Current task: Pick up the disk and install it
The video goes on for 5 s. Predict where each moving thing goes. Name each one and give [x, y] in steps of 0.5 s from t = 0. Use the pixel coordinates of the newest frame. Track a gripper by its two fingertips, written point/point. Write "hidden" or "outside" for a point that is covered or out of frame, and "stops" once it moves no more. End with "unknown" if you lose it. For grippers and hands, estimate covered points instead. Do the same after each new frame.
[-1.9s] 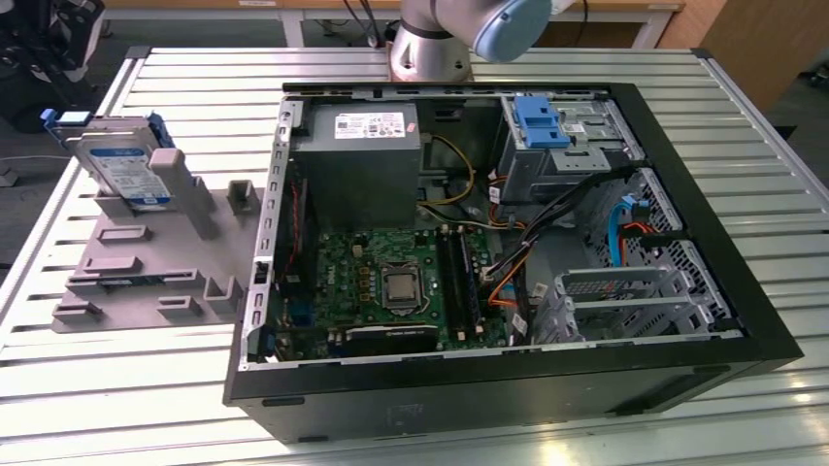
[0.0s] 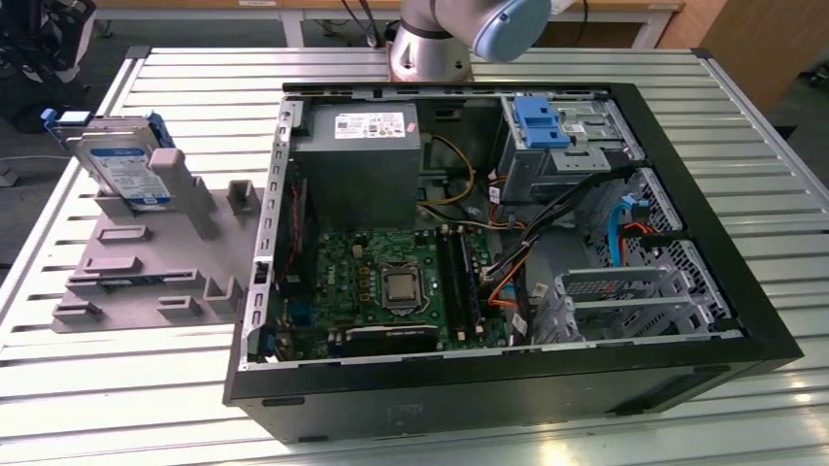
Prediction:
gripper: [84, 100]/[83, 100] [81, 100]/[80, 100] [78, 100]/[78, 100] [76, 100]/[76, 100] [74, 101]/[74, 101] [72, 101]/[72, 101] [70, 101]/[69, 101] [67, 101]/[66, 101] [64, 102]/[63, 102] stops

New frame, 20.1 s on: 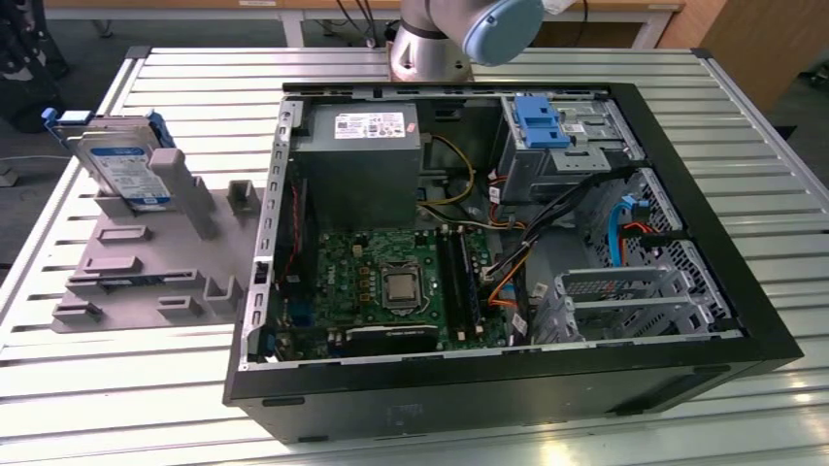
gripper: [52, 93]/[52, 93] [52, 94]/[52, 94] [56, 91]/[50, 99] [60, 86]/[46, 105] [62, 84]/[44, 107] [62, 84]/[44, 107] [62, 84]/[44, 107] [62, 84]/[44, 108] [63, 86]/[46, 109] [66, 88]/[49, 112] [70, 90]/[53, 113]

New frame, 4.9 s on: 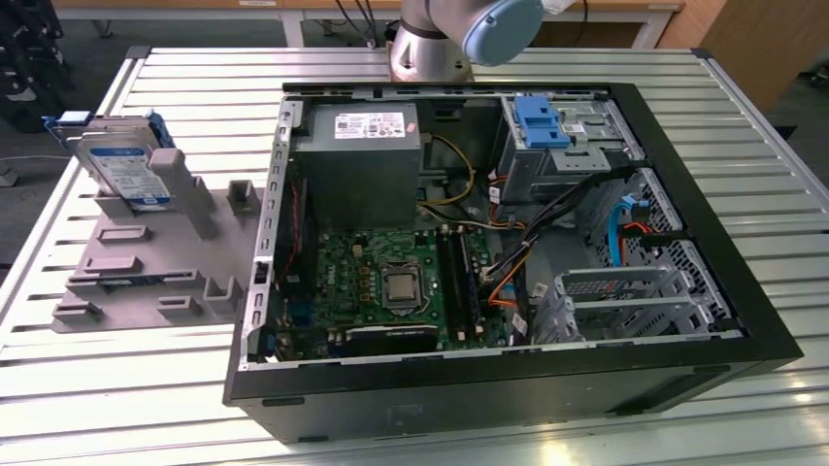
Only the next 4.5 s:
gripper: [70, 90]/[53, 113] [70, 90]/[53, 113] [70, 90]/[53, 114] [70, 91]/[54, 115] [73, 93]/[57, 116] [76, 97]/[61, 120] [78, 100]/[63, 124] [80, 97]/[61, 127] stops

